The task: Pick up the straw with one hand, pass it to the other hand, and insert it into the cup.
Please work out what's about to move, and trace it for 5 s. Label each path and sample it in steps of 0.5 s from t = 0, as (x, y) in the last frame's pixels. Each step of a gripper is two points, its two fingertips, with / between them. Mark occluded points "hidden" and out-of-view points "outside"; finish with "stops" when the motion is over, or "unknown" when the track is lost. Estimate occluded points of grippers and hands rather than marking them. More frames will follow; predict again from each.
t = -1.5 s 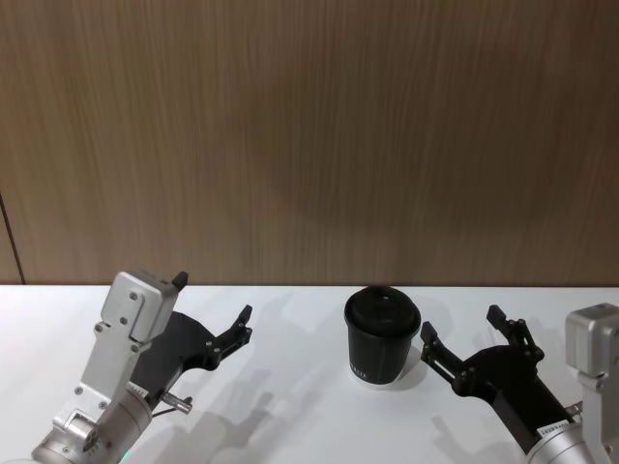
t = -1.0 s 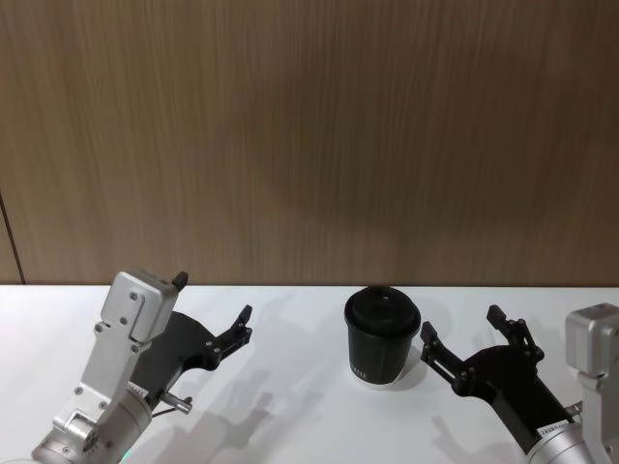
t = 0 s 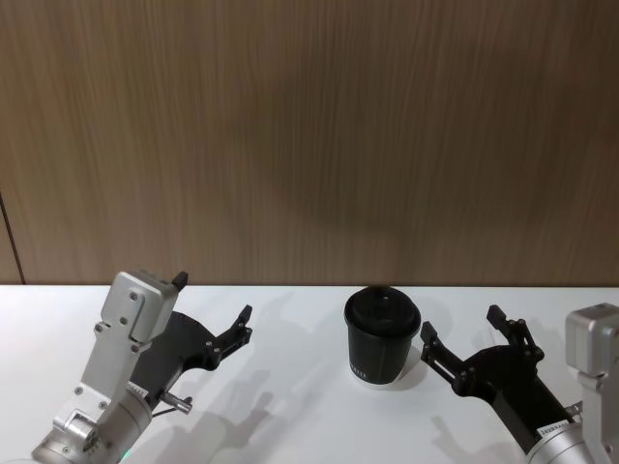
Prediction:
white straw: (502, 389) (502, 389) (502, 389) (502, 389) (502, 389) (502, 389) (501, 389) (500, 389) (483, 387) (474, 386) (478, 382)
robot's right gripper: (428, 325)/(493, 308) (447, 336)/(512, 319) (487, 372)/(553, 355) (496, 401)/(560, 386) (494, 422)/(555, 410) (490, 435)/(550, 421) (487, 436)/(543, 424) (497, 434)/(528, 428) (511, 436)/(516, 434) (512, 437)/(515, 436) (516, 432)/(518, 432)

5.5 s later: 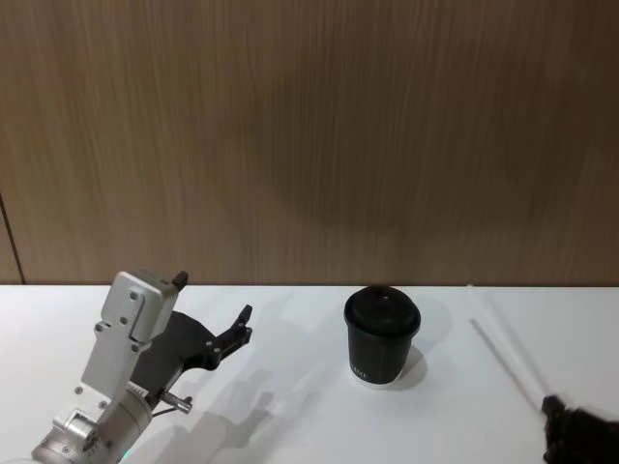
white straw: (510, 347) (536, 287) (526, 253) (482, 247) (426, 257) (374, 276) (361, 282) (357, 284) stops
robot's left gripper: (185, 274)/(247, 307) (185, 274)/(247, 307) (185, 274)/(247, 307) (185, 274)/(247, 307) (185, 274)/(247, 307) (185, 274)/(247, 307) (189, 277)/(249, 312) (197, 290)/(252, 326) (209, 280)/(258, 313) (235, 262)/(273, 292) (256, 239)/(289, 262)
robot's right gripper: (549, 401)/(551, 400) (586, 346)/(589, 345) (584, 317)/(586, 316) (547, 312)/(549, 310) (495, 325)/(497, 322) (460, 341)/(461, 339) (450, 347)/(451, 344) stops

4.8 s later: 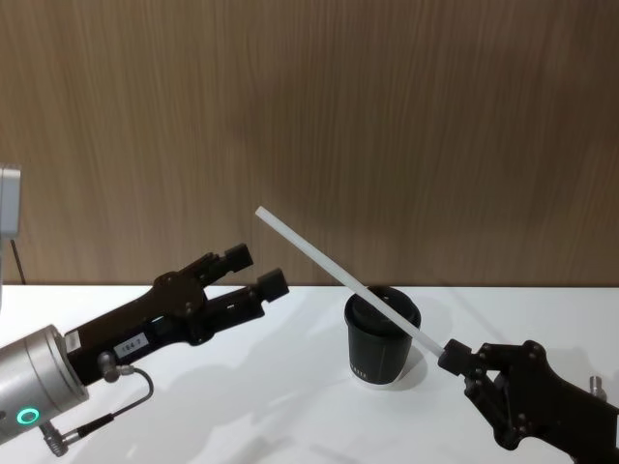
white straw: (356, 285) (356, 285) (356, 285) (356, 285) (355, 286) (355, 287) (354, 288) (356, 285) (356, 255) (363, 223) (370, 203)
robot's left gripper: (249, 248)/(283, 275) (268, 232)/(300, 249) (292, 232)/(324, 242) (305, 232)/(329, 238) (312, 236)/(320, 238) (313, 239)/(314, 239) (313, 238)/(314, 239) (315, 235)/(316, 235) (329, 210)/(331, 211) (353, 177)/(355, 179) (365, 161)/(367, 162)
robot's right gripper: (446, 349)/(447, 346) (446, 349)/(447, 346) (446, 349)/(447, 346) (446, 349)/(447, 346) (446, 349)/(447, 346) (446, 349)/(447, 346) (438, 357)/(446, 334) (430, 374)/(450, 318) (430, 382)/(454, 313) stops

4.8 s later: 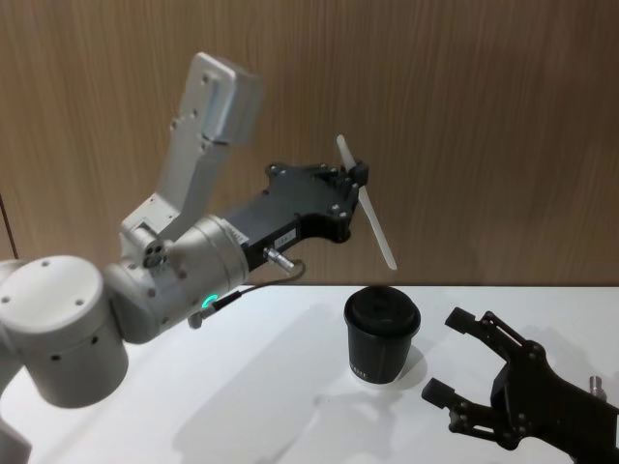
white straw: (367, 203) (375, 202) (380, 203) (376, 210) (380, 220) (382, 226) (381, 230) (381, 231) (379, 237) (386, 252) (397, 272)
robot's left gripper: (361, 165)/(363, 166) (371, 160)/(374, 162) (383, 163)/(385, 165) (380, 172)/(383, 174) (387, 186)/(389, 187) (385, 189)/(388, 191) (386, 193)/(389, 194) (386, 193)/(388, 195) (383, 200)/(385, 202) (387, 213)/(389, 214) (383, 211)/(404, 226)

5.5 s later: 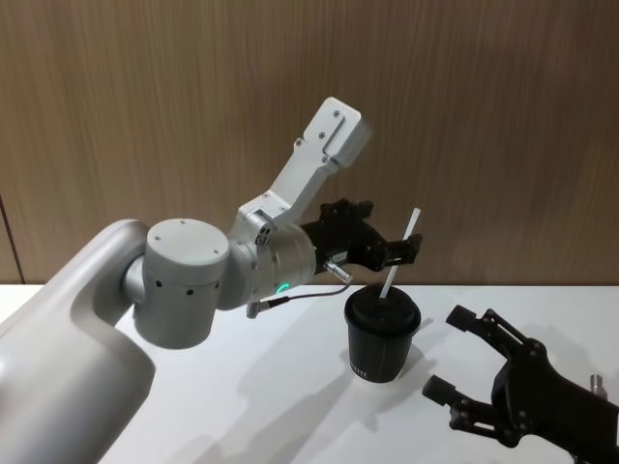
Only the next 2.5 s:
robot's left gripper: (372, 206)/(416, 237) (346, 220)/(397, 255) (331, 232)/(381, 270) (335, 217)/(387, 260) (343, 193)/(399, 241) (345, 186)/(402, 235)
robot's right gripper: (431, 379)/(455, 311) (440, 302)/(473, 247) (442, 232)/(484, 188) (436, 215)/(482, 178) (439, 214)/(485, 186) (440, 214)/(486, 189)

